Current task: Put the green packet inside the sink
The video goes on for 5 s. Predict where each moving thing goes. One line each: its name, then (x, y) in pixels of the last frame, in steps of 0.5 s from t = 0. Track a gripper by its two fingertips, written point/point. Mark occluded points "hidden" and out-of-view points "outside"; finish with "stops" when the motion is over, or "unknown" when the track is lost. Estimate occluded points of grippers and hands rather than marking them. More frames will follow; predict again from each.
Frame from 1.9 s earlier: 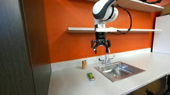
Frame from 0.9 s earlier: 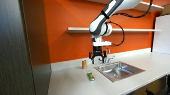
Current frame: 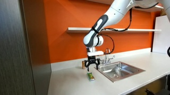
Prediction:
green snack packet: (91, 77) (91, 77) (91, 77) (91, 77) (91, 77) (91, 77) (91, 76) (90, 73) (92, 69) (101, 68) (109, 68)
gripper: (97, 69)/(89, 71) (97, 73)/(89, 75) (95, 74)/(87, 76) (94, 75)/(87, 77) (94, 75)/(87, 77) (93, 77)/(89, 78) (93, 77)/(89, 78) (92, 73)/(88, 74) (92, 70)/(88, 70) (99, 68)/(95, 69) (110, 68)/(106, 69)

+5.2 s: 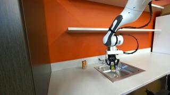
green snack packet: (113, 67) (118, 67) (119, 68) (117, 69) (116, 72) (115, 74) (114, 76) (114, 78) stops
gripper: (114, 69)/(110, 69) (120, 69)/(116, 69) (121, 69)/(117, 69) (119, 70)/(116, 70) (118, 73)/(114, 73) (117, 77)/(113, 77) (117, 79)/(113, 79) (116, 80)/(113, 80) (117, 80)/(112, 80) (117, 74)/(109, 74) (115, 69)/(108, 69)

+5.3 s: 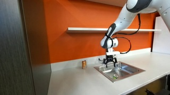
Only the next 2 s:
gripper: (114, 67)/(107, 68) (113, 64)/(105, 66) (113, 63)/(105, 65) (115, 64)/(106, 66) (115, 64)/(107, 66)

